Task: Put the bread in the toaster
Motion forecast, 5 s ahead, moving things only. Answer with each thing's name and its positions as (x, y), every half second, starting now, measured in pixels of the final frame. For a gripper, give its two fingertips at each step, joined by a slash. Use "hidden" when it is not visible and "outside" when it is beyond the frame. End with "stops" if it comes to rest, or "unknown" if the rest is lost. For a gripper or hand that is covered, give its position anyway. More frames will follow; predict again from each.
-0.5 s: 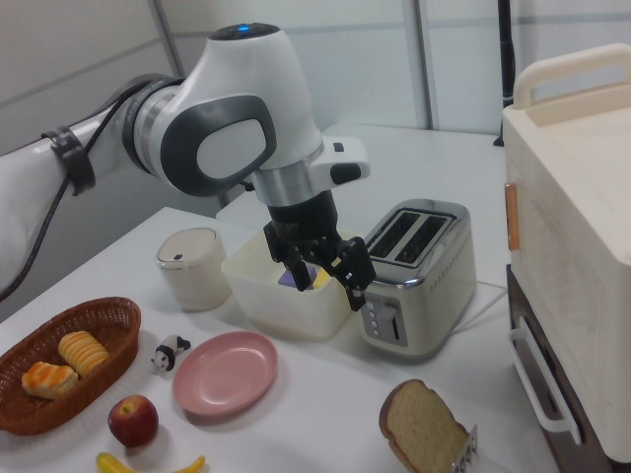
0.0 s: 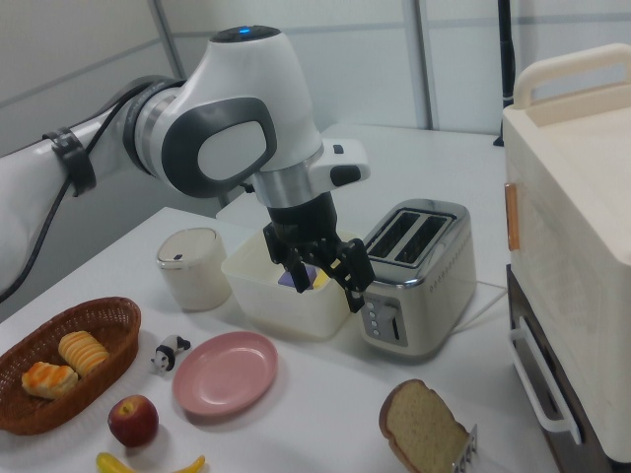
slice of bread: (426, 434) (426, 434) (426, 434) (426, 434) (426, 434) (426, 434) (426, 434) (426, 434) (428, 430) (430, 414) (432, 398)
gripper: (357, 307)/(308, 290) (357, 307)/(305, 292) (356, 315)/(302, 301) (373, 346)/(319, 328) (390, 374)/(337, 358) (411, 391)/(357, 379) (420, 400)/(368, 389) (415, 409)/(381, 402) (402, 408)/(396, 406) (407, 397)/(402, 396) (410, 379)/(405, 378)

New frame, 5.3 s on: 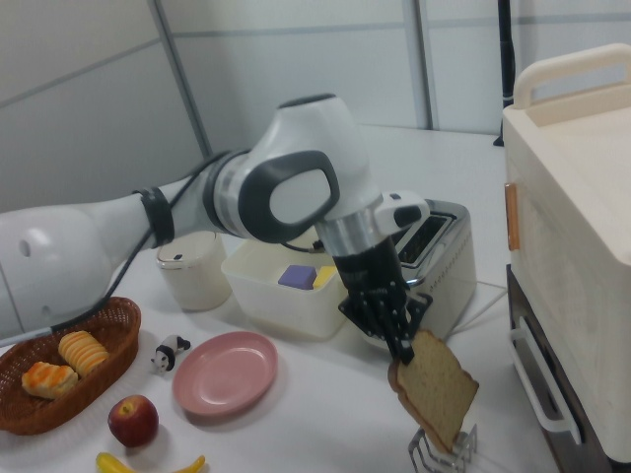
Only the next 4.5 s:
slice of bread: (434, 388) (430, 340) (426, 292) (421, 244) (415, 203) (412, 215) (411, 226) (413, 233) (417, 236) (419, 238)
gripper: (408, 360)/(404, 360) (404, 338)/(399, 337) (393, 288)/(389, 286) (394, 232)/(390, 230) (388, 196)/(384, 194) (385, 207)/(382, 205) (386, 224)/(381, 222) (396, 228)/(368, 214) (398, 228)/(356, 207) (370, 252)/(327, 230)

